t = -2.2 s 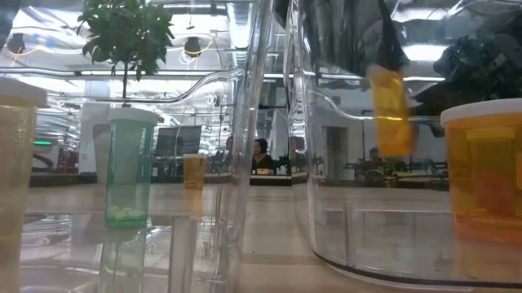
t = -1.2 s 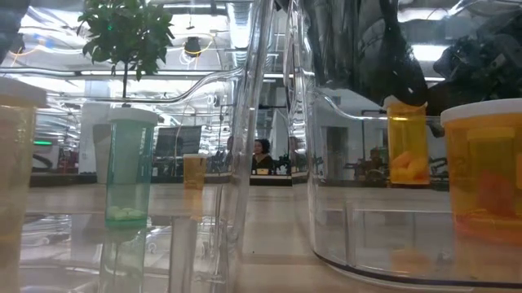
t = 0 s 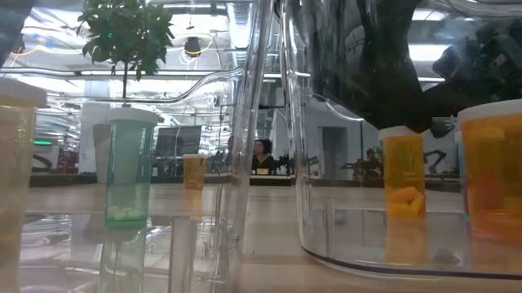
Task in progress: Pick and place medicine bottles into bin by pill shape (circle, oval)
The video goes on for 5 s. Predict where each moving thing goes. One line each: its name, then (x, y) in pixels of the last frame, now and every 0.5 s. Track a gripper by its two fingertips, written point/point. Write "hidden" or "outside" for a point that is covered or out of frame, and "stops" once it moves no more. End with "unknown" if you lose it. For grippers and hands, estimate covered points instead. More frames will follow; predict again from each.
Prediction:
robot's left gripper: (407, 136)/(423, 131) (408, 120)/(425, 112) (327, 55)/(330, 50) (231, 83)/(232, 89) (203, 126)/(205, 129) (203, 153)/(202, 159) (201, 157)/(201, 160) (201, 158)/(201, 160) (244, 97)/(246, 93) outside outside

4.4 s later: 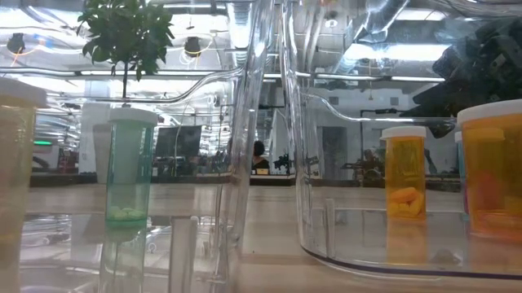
amber bottle with white cap: hidden hidden (494, 77) hidden hidden (519, 126) hidden hidden hidden hidden hidden
robot's left gripper: outside outside (496, 43)/outside outside outside outside outside outside outside outside outside
robot's right gripper: (417, 126)/(404, 141) (417, 126)/(404, 141) (417, 127)/(404, 142) (417, 127)/(404, 142) (417, 127)/(404, 142) (417, 127)/(404, 142) (417, 127)/(404, 142) (417, 127)/(404, 142) (417, 127)/(404, 142) (417, 127)/(404, 142) (417, 79)/(399, 98)

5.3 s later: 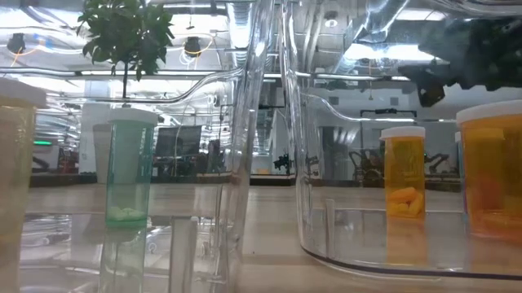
robot's left gripper: outside (143, 33)/(130, 8) (138, 53)/(126, 32) (137, 73)/(128, 55) (136, 80)/(129, 66) (136, 81)/(128, 65) (136, 80)/(127, 66) (136, 79)/(127, 68) (81, 38)/(19, 22) (112, 49)/(72, 30) (115, 49)/(79, 33)
robot's right gripper: (419, 70)/(400, 89) (422, 45)/(401, 65) (434, 39)/(409, 60) (422, 60)/(402, 81) (421, 97)/(404, 112) (427, 50)/(411, 68) (414, 84)/(402, 97) (413, 89)/(402, 104) stops

